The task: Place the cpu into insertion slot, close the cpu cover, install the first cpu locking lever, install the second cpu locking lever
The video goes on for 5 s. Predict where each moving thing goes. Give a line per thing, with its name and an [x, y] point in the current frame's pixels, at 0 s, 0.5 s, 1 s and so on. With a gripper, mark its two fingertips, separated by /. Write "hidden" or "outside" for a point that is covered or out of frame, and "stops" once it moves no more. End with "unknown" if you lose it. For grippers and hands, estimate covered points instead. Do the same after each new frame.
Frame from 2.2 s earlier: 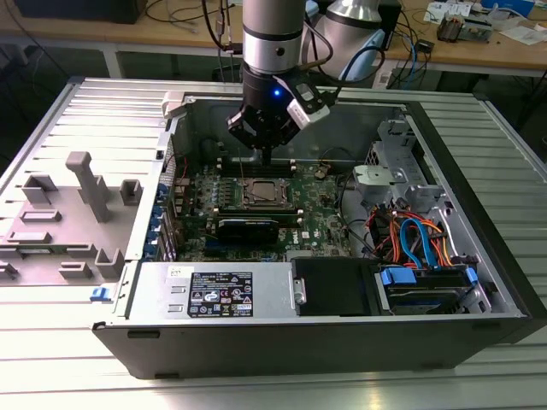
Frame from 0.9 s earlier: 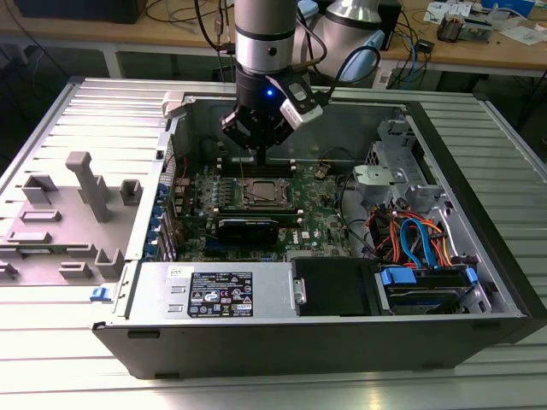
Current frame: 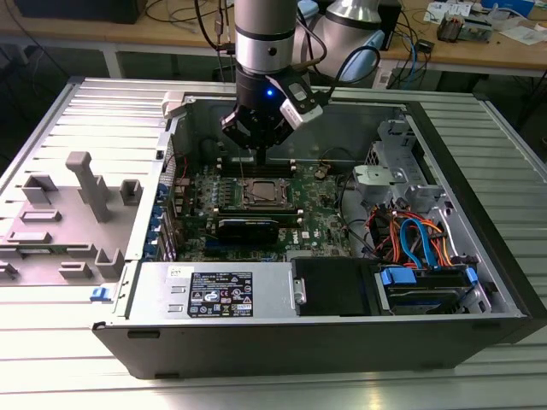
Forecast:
gripper: [260, 163]/[259, 163] [260, 163]/[259, 163] [255, 163]/[254, 163] [247, 164]/[246, 164] [246, 166]/[245, 166] [239, 167]/[239, 167] [235, 167]/[235, 167] [232, 168]/[231, 168] [231, 167]/[231, 167] [231, 164]/[231, 164] [232, 159]/[231, 159]

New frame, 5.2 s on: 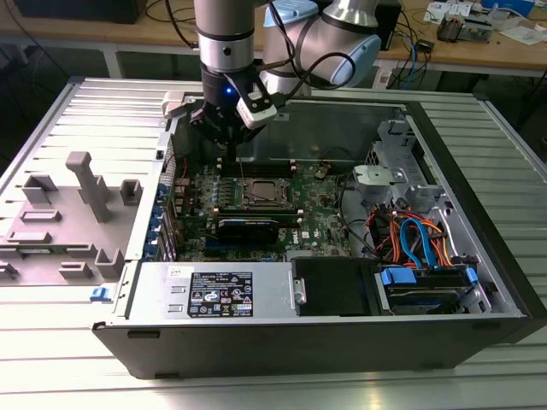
metal cpu locking lever: [242, 169] [242, 169] [242, 169] [243, 169] [247, 169] [257, 170] stops
gripper: [232, 159]/[231, 159] [232, 159]/[231, 159] [233, 159]/[232, 159] [235, 159]/[235, 159] [239, 159]/[239, 159] [242, 159]/[242, 159] [244, 159]/[243, 159] [245, 159]/[245, 159] [246, 160]/[246, 160] [248, 164]/[247, 164] [251, 165]/[251, 165]

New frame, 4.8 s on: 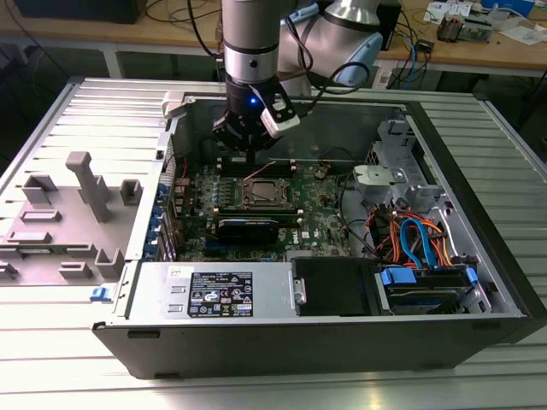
gripper: [250, 165]/[250, 165] [253, 165]/[252, 165] [255, 165]/[254, 165] [256, 165]/[255, 165] [258, 164]/[258, 164] [262, 165]/[262, 165] [265, 165]/[265, 165] [268, 167]/[267, 167] [269, 169]/[269, 169] stops

